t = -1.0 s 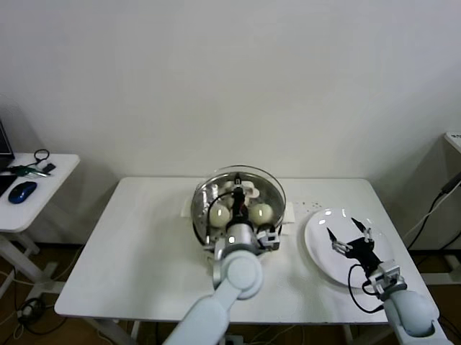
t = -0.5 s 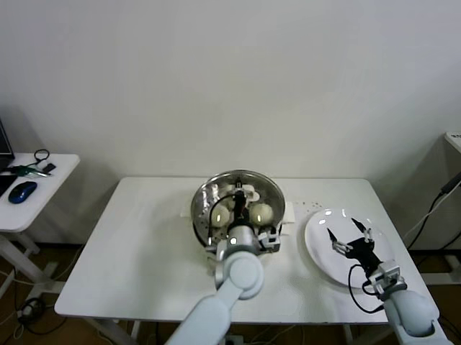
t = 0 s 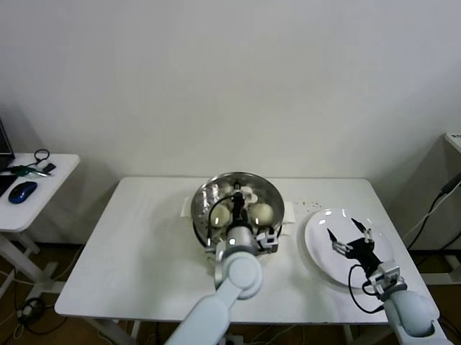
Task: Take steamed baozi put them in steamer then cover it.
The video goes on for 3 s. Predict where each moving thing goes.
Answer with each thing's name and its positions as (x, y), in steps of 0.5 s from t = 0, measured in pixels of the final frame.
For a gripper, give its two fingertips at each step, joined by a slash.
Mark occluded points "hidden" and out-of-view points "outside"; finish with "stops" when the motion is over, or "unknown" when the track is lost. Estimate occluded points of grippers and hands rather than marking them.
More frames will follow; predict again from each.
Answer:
robot's left gripper: (236, 179)/(236, 181) (235, 180)/(235, 182) (232, 179)/(232, 185) (227, 176)/(230, 195) (207, 179)/(216, 202) (136, 202)/(162, 218) (108, 233)/(141, 238)

